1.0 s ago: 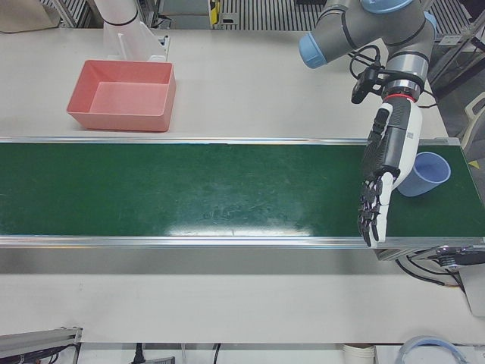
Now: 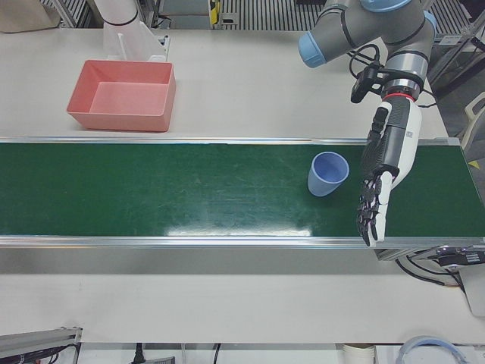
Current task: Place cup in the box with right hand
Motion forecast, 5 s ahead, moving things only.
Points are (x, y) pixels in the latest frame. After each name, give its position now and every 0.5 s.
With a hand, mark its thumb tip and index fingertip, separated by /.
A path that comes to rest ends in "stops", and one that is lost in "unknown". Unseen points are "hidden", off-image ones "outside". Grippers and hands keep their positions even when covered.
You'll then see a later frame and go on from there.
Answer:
blue plastic cup: (327, 174) (277, 173) (227, 173) (178, 173) (128, 173) (77, 173) (29, 172) hidden hidden hidden hidden

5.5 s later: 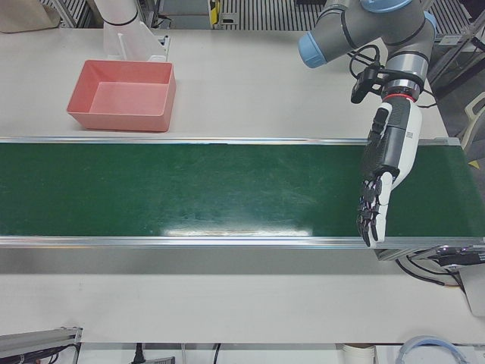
blue plastic cup: hidden hidden hidden hidden (13, 63) (69, 83) (116, 97) (133, 94) (151, 91) (158, 90) (159, 90)
left robot hand: outside outside outside outside (28, 46)/(33, 61) (45, 22)/(63, 55) (57, 5)/(86, 51) outside outside outside outside

